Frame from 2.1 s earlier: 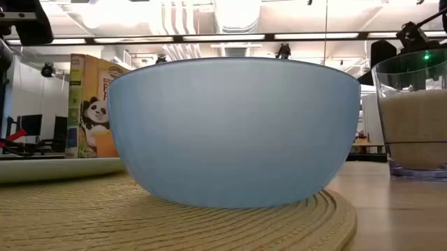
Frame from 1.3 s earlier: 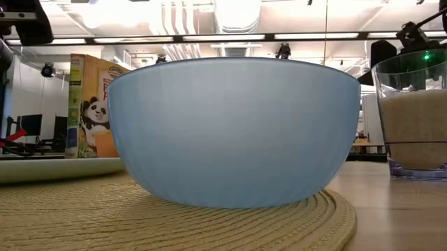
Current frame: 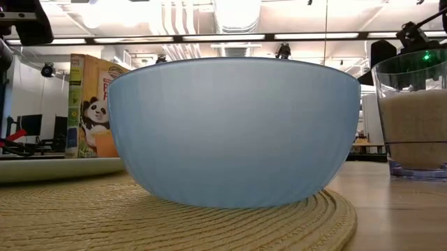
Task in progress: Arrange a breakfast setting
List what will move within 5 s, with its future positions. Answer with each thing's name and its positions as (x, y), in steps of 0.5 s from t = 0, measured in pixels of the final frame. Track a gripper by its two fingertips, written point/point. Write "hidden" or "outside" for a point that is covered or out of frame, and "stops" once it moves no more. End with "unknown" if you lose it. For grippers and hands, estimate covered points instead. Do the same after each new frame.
robot's left gripper: outside outside outside outside outside outside (132, 1)/outside (69, 53)/(71, 52) (52, 74)/(55, 74) (51, 84)/(64, 81) (65, 84)/(89, 80)
robot's right gripper: (361, 79)/(362, 80) (361, 79)/(362, 80) (360, 79)/(361, 80) (356, 71)/(357, 72) (349, 39)/(349, 40) (353, 30)/(353, 31) (342, 31)/(343, 31) (338, 34)/(339, 35) stops

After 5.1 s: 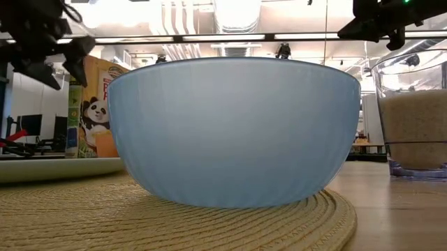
panda cereal box: (99, 108) (99, 108) (103, 108) (105, 108) (105, 108) (104, 108) (104, 108) (102, 108) (102, 108) (102, 108) (110, 92)
robot's left gripper: (62, 89)/(86, 86) (67, 89)/(91, 85) (83, 84)/(105, 77) (78, 92)/(101, 89) (72, 92)/(96, 91) (74, 95)/(104, 92) (82, 115)/(108, 113) (78, 131)/(103, 128) (79, 131)/(101, 130) (86, 134)/(96, 132) (89, 132)/(96, 131)
robot's right gripper: (339, 35)/(340, 36) (340, 33)/(340, 34) (339, 22)/(340, 22) (339, 22)/(340, 22) (339, 20)/(340, 20) (338, 21)/(339, 22) (338, 21)/(339, 22) (338, 21)/(339, 22) (338, 21)/(339, 22) (335, 24)/(335, 25) (334, 24)/(335, 25)

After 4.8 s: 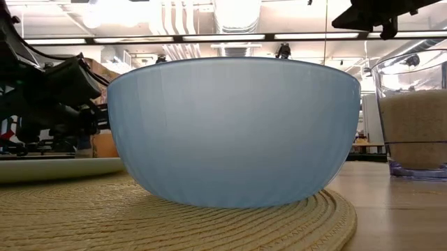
panda cereal box: (102, 107) (122, 69) (142, 31) (129, 9) (91, 10) hidden (143, 8) (140, 13) (127, 14) (133, 13) (159, 9)
robot's left gripper: (86, 135)/(93, 134) (98, 112)/(104, 111) (123, 49)/(128, 49) outside outside outside outside outside outside outside outside

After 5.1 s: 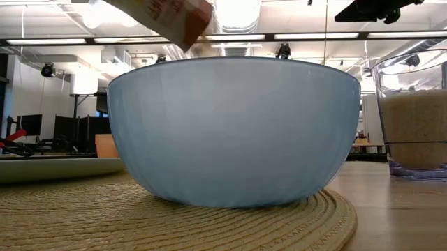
panda cereal box: (164, 8) (143, 13) (122, 15) (136, 14) (152, 13) (150, 13) (142, 14) (134, 15) (122, 16) (121, 16) (145, 13)

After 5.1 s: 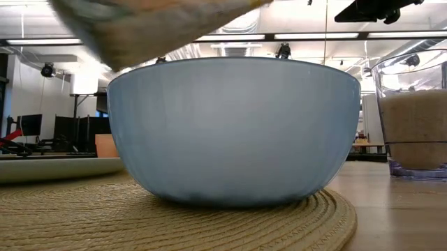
panda cereal box: (150, 13) (181, 21) (130, 46) (109, 86) (104, 98) (100, 108) stops
robot's left gripper: outside (147, 33)/(149, 31) (113, 58)/(117, 58) (92, 107)/(97, 107) (82, 124)/(89, 124) (80, 131)/(90, 130) (70, 139)/(93, 140) (63, 128)/(86, 131) (64, 105)/(85, 106) (121, 41)/(127, 28) (142, 83)/(143, 81)
robot's right gripper: (338, 19)/(339, 19) (338, 19)/(339, 19) (338, 18)/(339, 18) (338, 18)/(339, 18) (338, 18)/(339, 18) (338, 18)/(339, 18) (338, 19)/(339, 19) (337, 19)/(338, 19) (312, 15)/(313, 16) (278, 15)/(279, 15) (290, 24)/(290, 24)

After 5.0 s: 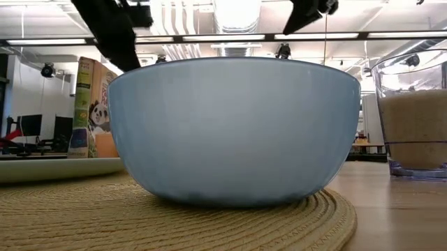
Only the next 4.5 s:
red toy fruit: hidden hidden hidden hidden hidden hidden (67, 72) (41, 98) (28, 122) (37, 128)
robot's left gripper: (142, 83)/(143, 81) (139, 127)/(145, 128) (136, 136)/(143, 139) (135, 144)/(141, 148) (136, 153)/(140, 156) (143, 131)/(146, 133) (116, 84)/(108, 78) (54, 111)/(31, 109) (52, 122)/(28, 121) (62, 132)/(38, 135)
robot's right gripper: (290, 24)/(290, 24) (306, 29)/(306, 29) (316, 30)/(317, 30) stops

